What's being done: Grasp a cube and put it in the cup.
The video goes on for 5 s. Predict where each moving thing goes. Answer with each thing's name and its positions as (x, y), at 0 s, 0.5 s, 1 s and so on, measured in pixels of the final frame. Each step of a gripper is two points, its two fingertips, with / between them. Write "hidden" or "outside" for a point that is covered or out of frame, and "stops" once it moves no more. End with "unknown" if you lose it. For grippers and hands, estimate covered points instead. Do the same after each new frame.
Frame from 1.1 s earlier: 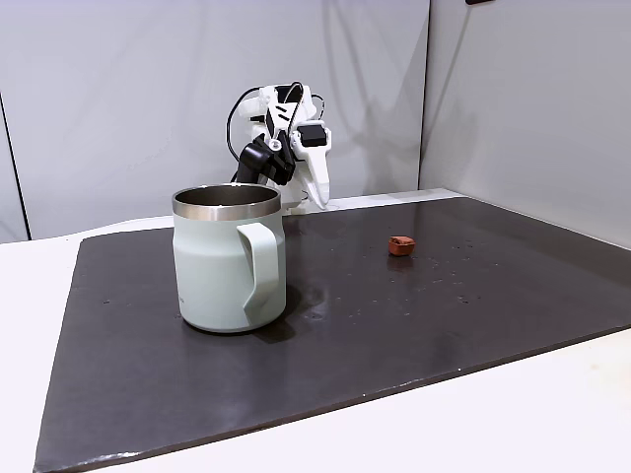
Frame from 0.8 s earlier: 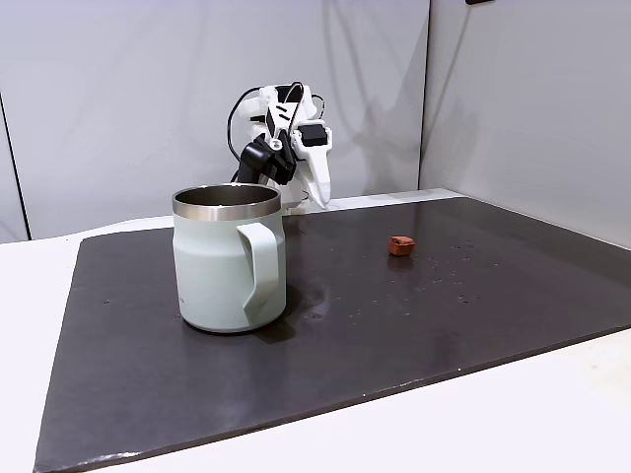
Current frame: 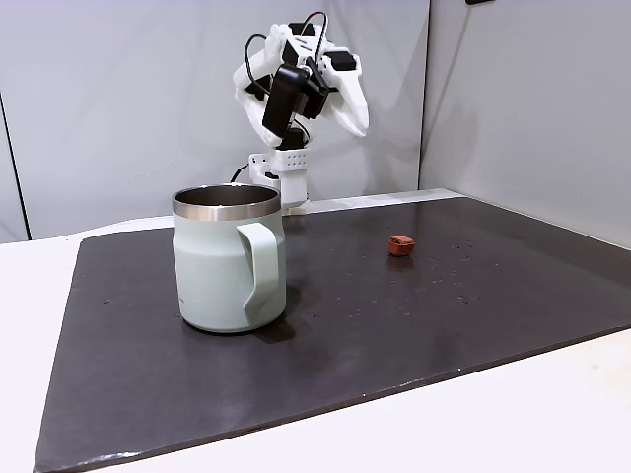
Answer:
white robot gripper: (366, 132)/(361, 136) (402, 126)/(398, 130) (417, 158)/(412, 160) (412, 175)/(407, 175) (406, 193)/(401, 191) (403, 193)/(397, 191) (417, 205)/(392, 196) (417, 222)/(389, 209) (417, 240)/(390, 224) (418, 258)/(391, 239) (412, 258)/(391, 242)

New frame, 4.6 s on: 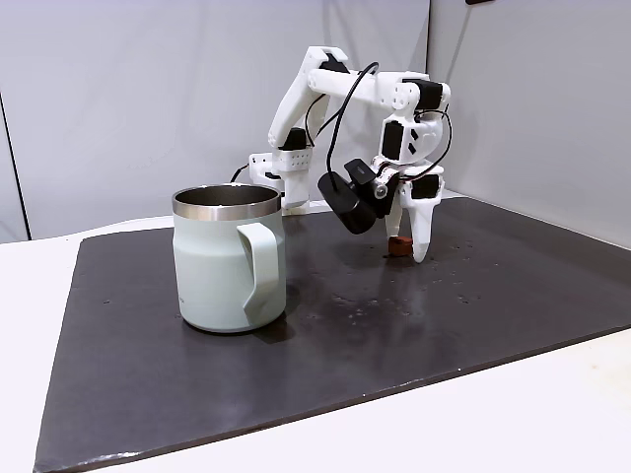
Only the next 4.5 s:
small red-brown cube: (401, 246) (399, 245) (396, 244) (413, 173) (398, 139) (316, 114) (243, 131) hidden hidden hidden
white robot gripper: (418, 261)/(391, 242) (411, 257)/(391, 242) (403, 252)/(390, 242) (422, 179)/(408, 173) (406, 142)/(391, 139) (318, 114)/(314, 115) (240, 130)/(244, 134) (220, 147)/(228, 157) (217, 144)/(228, 163) (215, 142)/(228, 169)

